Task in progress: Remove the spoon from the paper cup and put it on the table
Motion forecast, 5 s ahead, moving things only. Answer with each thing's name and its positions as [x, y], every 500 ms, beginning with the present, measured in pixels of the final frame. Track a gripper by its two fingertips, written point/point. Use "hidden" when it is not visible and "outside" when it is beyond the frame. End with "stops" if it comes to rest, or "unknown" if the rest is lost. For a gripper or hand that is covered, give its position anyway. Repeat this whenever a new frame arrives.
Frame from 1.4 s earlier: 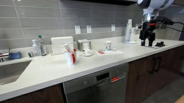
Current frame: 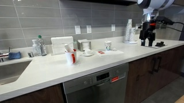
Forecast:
gripper: [150, 47]/[144, 46] [146, 44]/[138, 43] [133, 37]/[124, 37] [125, 35]/[116, 35] [120, 33]/[112, 35] [116, 34]/[108, 35] [116, 34]/[108, 35] [115, 34]/[107, 36] [112, 36]/[105, 38] [112, 37]/[105, 39] [112, 37]/[105, 39]

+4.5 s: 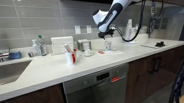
white plastic spoon: [107, 44] [107, 44] [107, 44] [107, 44] [108, 44] [109, 42] [108, 38] [107, 32] [105, 33] [104, 33] [102, 34]
gripper: [112, 37]/[105, 39] [112, 37]/[105, 39] [111, 37]/[105, 40] [110, 38]/[106, 40] [108, 38]/[108, 39] [108, 37]/[108, 37] [108, 33]/[107, 33] [106, 26]/[105, 26] [103, 26]/[102, 27] [102, 27]/[102, 27] [100, 28]/[99, 29]

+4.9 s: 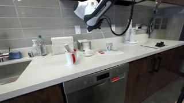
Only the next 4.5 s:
white plastic spoon: [102, 34] [103, 37] [103, 40] [105, 45] [106, 48] [107, 50] stops
gripper: [100, 28]/[100, 28] [98, 31]/[98, 32] [98, 36]/[98, 37] [101, 41]/[100, 42] [100, 44]/[100, 44] [100, 45]/[100, 45] [101, 44]/[99, 46] [100, 40]/[95, 44] [105, 32]/[99, 38] [109, 28]/[101, 33]

